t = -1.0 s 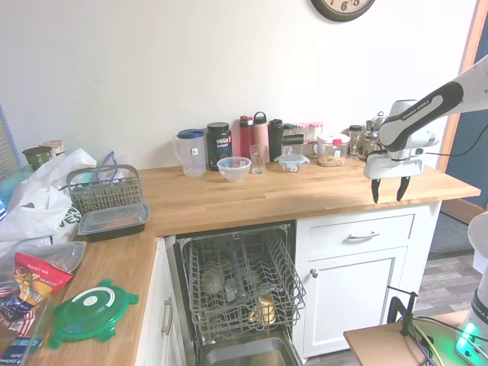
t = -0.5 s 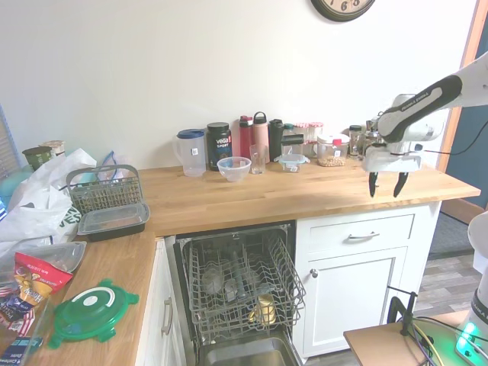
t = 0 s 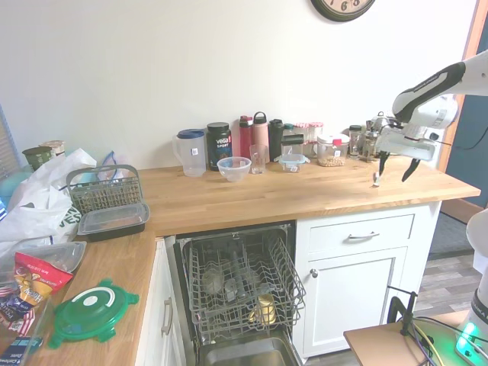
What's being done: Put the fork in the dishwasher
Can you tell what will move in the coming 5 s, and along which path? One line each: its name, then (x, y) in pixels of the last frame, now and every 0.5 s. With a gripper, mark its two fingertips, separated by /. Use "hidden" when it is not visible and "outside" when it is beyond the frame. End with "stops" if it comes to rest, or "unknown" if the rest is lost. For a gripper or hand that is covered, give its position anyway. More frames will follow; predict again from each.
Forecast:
silver metal fork: (376, 179) (376, 179) (376, 179) (376, 179) (376, 179) (376, 179) (376, 179) (376, 179) (381, 174) (387, 156) (362, 153)
gripper: (401, 179)/(380, 174) (400, 166)/(380, 162) (392, 167)/(373, 164) (393, 175)/(374, 172) (391, 176)/(373, 173) (388, 178)/(372, 175) (381, 179)/(374, 178) (378, 178)/(378, 178) (382, 175)/(382, 175) (398, 151)/(397, 151) (356, 145)/(356, 145)

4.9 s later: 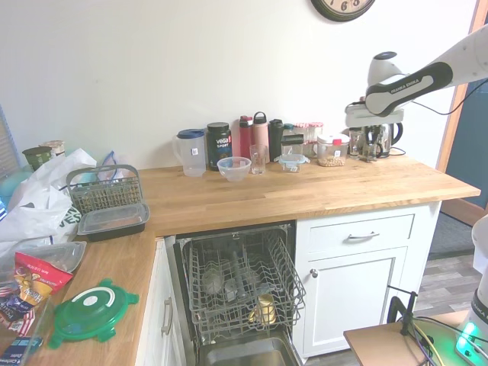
silver metal fork: (371, 147) (340, 169) (310, 190) (298, 205) (285, 220) (274, 238) (269, 244) (264, 250) (268, 256) (270, 261) (269, 268)
gripper: (368, 143)/(368, 143) (330, 154)/(330, 154) (301, 186)/(301, 186) (284, 214)/(284, 214) (277, 209)/(277, 209) (265, 230)/(264, 230) (263, 239)/(263, 240) (259, 243)/(259, 244) (262, 249)/(262, 249) (264, 252)/(264, 252) (265, 250)/(263, 254)

